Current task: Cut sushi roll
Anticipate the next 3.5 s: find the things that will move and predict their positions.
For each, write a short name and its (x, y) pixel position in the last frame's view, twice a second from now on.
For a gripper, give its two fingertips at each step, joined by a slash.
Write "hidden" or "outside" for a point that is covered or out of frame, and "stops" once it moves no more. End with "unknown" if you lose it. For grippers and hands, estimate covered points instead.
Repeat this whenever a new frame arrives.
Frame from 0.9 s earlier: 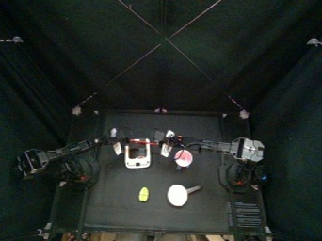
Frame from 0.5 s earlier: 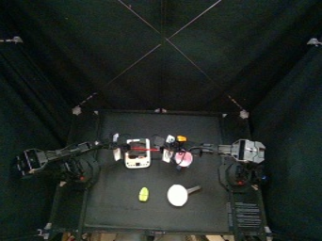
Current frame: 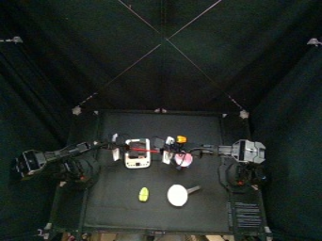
left gripper: (133, 148)/(133, 150) (133, 147)/(133, 149) (134, 147)/(134, 149) (135, 146)/(135, 149) (136, 147)/(136, 150) (137, 148)/(137, 151) (138, 146)/(138, 149) (138, 144)/(138, 147)

